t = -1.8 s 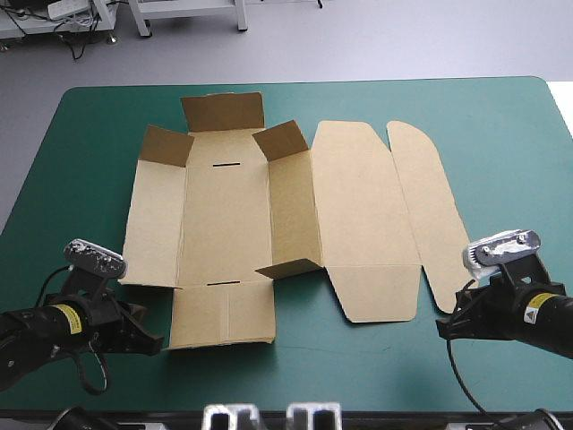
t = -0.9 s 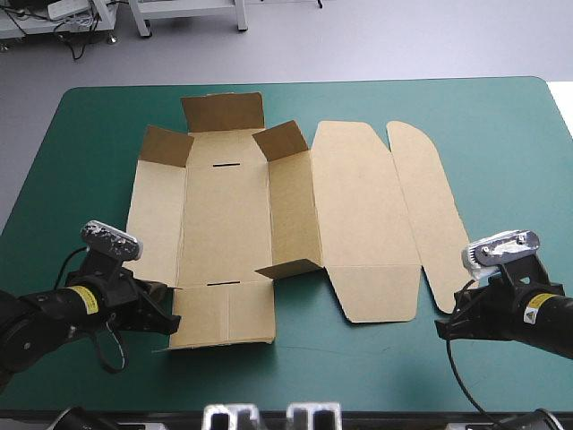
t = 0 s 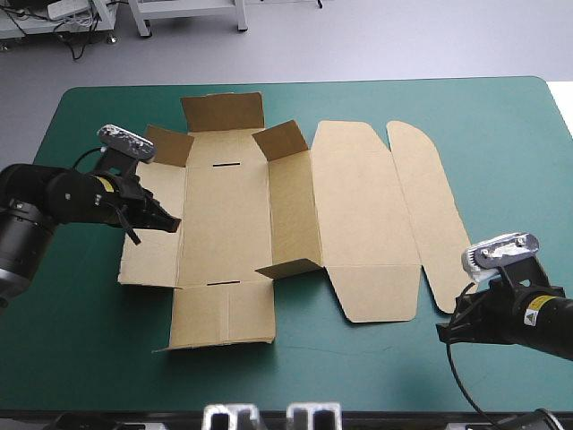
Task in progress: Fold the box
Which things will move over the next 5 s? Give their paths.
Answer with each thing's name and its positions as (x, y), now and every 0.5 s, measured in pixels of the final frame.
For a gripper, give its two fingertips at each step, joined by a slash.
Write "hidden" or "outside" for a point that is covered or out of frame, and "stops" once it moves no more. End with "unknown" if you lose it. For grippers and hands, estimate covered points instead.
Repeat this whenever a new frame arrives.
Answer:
brown cardboard box: (289, 218) (289, 218) (289, 218) (289, 218) (290, 217) (297, 217) (306, 210) (314, 193) (355, 260) (331, 263) (310, 266)
left gripper: (154, 206)/(149, 215) (110, 209)/(97, 221) (139, 219)/(102, 233) (163, 233)/(135, 251) (158, 233)/(144, 243) (164, 235)/(160, 239) (176, 215)/(172, 219) (183, 171)/(179, 176) (232, 170)/(229, 167) (243, 162)/(241, 157) (252, 157)/(251, 151)
right gripper: (457, 303)/(459, 297) (457, 303)/(459, 297) (457, 303)/(459, 297) (457, 303)/(459, 297) (456, 301)/(459, 295) (455, 298)/(458, 293) (455, 297)/(457, 292) (452, 291)/(455, 286) (449, 274)/(450, 267) (442, 234)/(444, 228) (434, 191)/(436, 184)

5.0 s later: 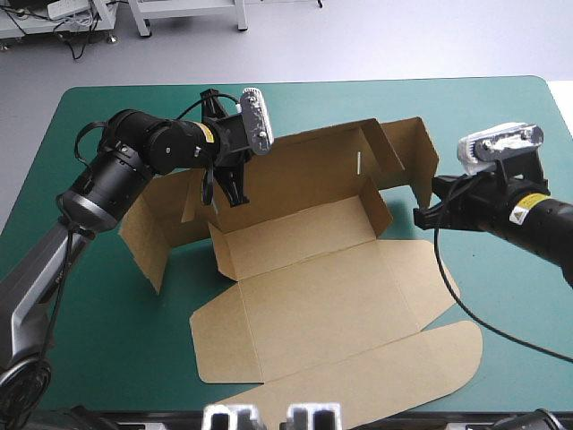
brown cardboard box: (311, 267) (314, 276) (316, 284) (313, 287) (309, 287) (306, 290) (304, 291) (304, 291) (306, 291) (310, 290) (313, 289)
left gripper: (252, 159)/(252, 153) (267, 166)/(267, 160) (278, 177)/(278, 171) (279, 186)/(279, 179) (278, 184)/(278, 178) (278, 185)/(278, 179) (278, 186)/(278, 180) (278, 186)/(278, 180) (282, 186)/(282, 179) (290, 184)/(290, 178) (297, 183)/(297, 177)
right gripper: (433, 185)/(435, 179) (424, 143)/(427, 137) (415, 121)/(418, 115) (407, 136)/(411, 130) (407, 158)/(411, 153) (407, 185)/(410, 180) (399, 211)/(402, 206) (399, 222)/(403, 218) (392, 228)/(399, 223) (380, 229)/(393, 223) (367, 231)/(387, 223)

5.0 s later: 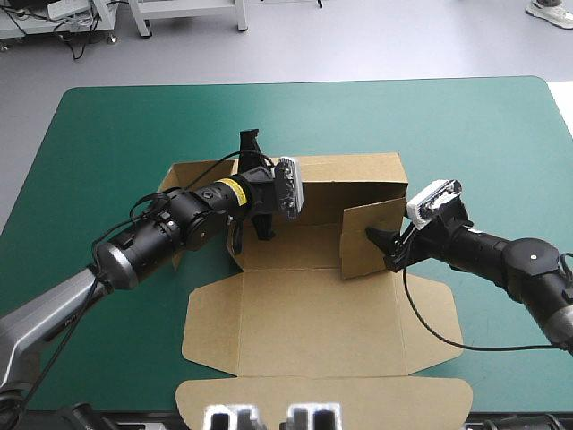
brown cardboard box: (313, 289) (315, 288) (313, 289) (322, 291) (318, 293) (320, 292) (322, 292) (335, 282) (338, 287) stops
left gripper: (297, 183)/(297, 176) (298, 185)/(298, 178) (293, 193)/(292, 186) (290, 204)/(286, 194) (204, 188)/(205, 177) (121, 203)/(124, 196) (105, 208)/(108, 202) (106, 208)/(109, 202) (109, 208)/(111, 202) (110, 209)/(113, 202) (113, 210)/(116, 205)
right gripper: (366, 231)/(387, 223) (373, 219)/(395, 213) (385, 210)/(395, 207) (386, 207)/(394, 204) (381, 207)/(389, 203) (406, 209)/(414, 205) (401, 203)/(408, 201) (379, 173)/(388, 171) (365, 180)/(386, 175) (366, 168)/(387, 163) (368, 191)/(394, 187)

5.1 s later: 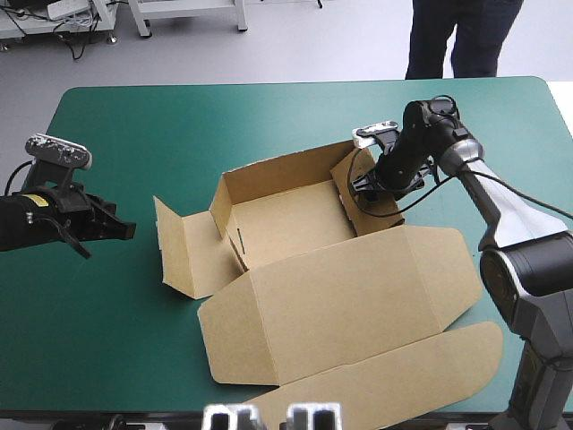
brown cardboard box: (338, 288) (341, 284) (361, 218) (348, 227) (341, 235) (358, 235) (350, 238) (328, 242) (316, 242) (303, 242) (291, 254)
left gripper: (114, 211)/(116, 205) (115, 207)/(118, 201) (75, 185)/(77, 179) (118, 190)/(119, 185) (162, 191)/(161, 186) (208, 172)/(206, 166) (235, 170)/(224, 160) (231, 168)/(223, 158) (227, 173)/(212, 167) (222, 178)/(202, 176) (203, 186)/(186, 185)
right gripper: (368, 199)/(396, 194) (379, 193)/(389, 190) (452, 133)/(461, 131) (445, 142)/(454, 140) (439, 150)/(448, 148) (439, 150)/(448, 147) (418, 146)/(427, 144) (388, 151)/(397, 149) (374, 151)/(383, 150) (359, 152)/(368, 150) (346, 164)/(355, 162)

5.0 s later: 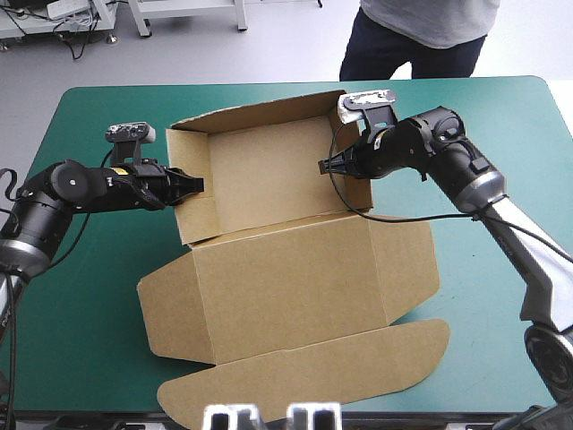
brown cardboard box: (291, 254) (313, 284) (309, 297) (311, 299) (322, 300) (321, 296) (321, 296) (321, 296) (339, 281) (389, 238) (464, 228)
left gripper: (203, 186)/(186, 185) (223, 219)/(207, 218) (230, 227)/(214, 225) (233, 232)/(218, 230) (260, 228)/(235, 222) (237, 213)/(221, 209) (181, 226)/(169, 230) (144, 278)/(137, 286) (152, 312)/(145, 319) stops
right gripper: (346, 164)/(355, 162) (366, 198)/(375, 197) (370, 218)/(379, 217) (371, 223)/(380, 222) (347, 226)/(388, 221) (370, 202)/(406, 195) (371, 201)/(406, 193) (364, 206)/(401, 199) (380, 197)/(411, 193) (443, 149)/(457, 146) (546, 150)/(548, 149)

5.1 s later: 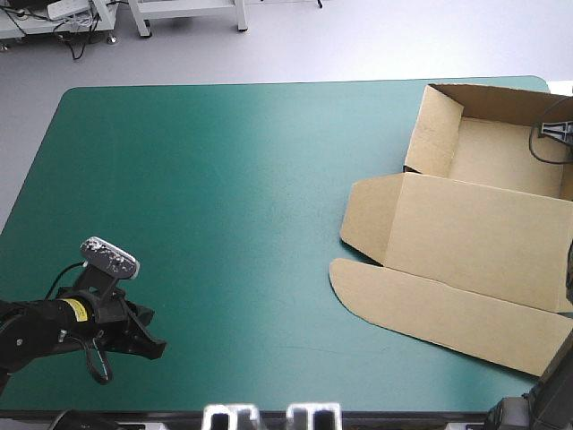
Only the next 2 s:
left gripper: (153, 312)/(147, 319) (156, 312)/(149, 319) (160, 310)/(154, 317) (159, 298)/(153, 305) (170, 309)/(164, 317)
right gripper: (571, 155)/(571, 154) (563, 164)/(571, 161) (561, 119)/(571, 120) (457, 109)/(476, 105) (439, 298)/(451, 292)

